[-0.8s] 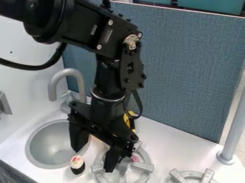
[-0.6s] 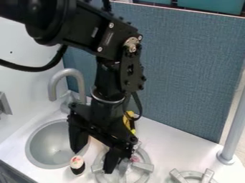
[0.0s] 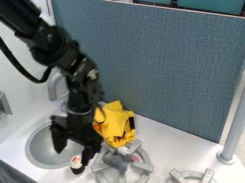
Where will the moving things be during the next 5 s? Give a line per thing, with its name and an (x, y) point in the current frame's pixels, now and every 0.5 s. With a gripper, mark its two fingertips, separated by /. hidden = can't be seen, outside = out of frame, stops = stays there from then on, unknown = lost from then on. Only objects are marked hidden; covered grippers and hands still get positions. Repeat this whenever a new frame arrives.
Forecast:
toy sushi roll: (77, 165) (77, 165) (77, 165) (77, 165) (83, 151) (128, 131) (191, 154) (198, 172) (203, 182) hidden hidden
black robot gripper: (59, 153)/(84, 165) (58, 157)/(82, 169) (58, 161)/(81, 170) (61, 163)/(83, 170) (72, 152)/(89, 158) (119, 133)/(134, 139) (182, 153)/(197, 164) (188, 172)/(204, 176) (192, 182)/(209, 182) (191, 182)/(209, 182) (186, 178)/(207, 182)

